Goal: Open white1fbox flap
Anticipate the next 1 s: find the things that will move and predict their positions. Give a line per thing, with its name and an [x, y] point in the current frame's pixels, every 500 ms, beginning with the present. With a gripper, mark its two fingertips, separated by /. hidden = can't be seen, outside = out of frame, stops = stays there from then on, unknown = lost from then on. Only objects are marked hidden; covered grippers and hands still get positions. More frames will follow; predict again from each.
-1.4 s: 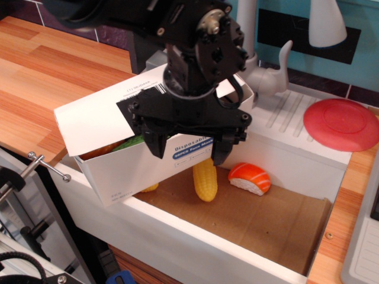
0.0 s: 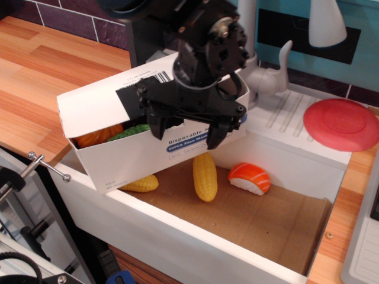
white cardboard mask box with flap: [153, 123] [153, 123] [146, 108]
black robot gripper: [159, 140]/[210, 149] [148, 100]/[198, 115] [129, 53]/[179, 69]

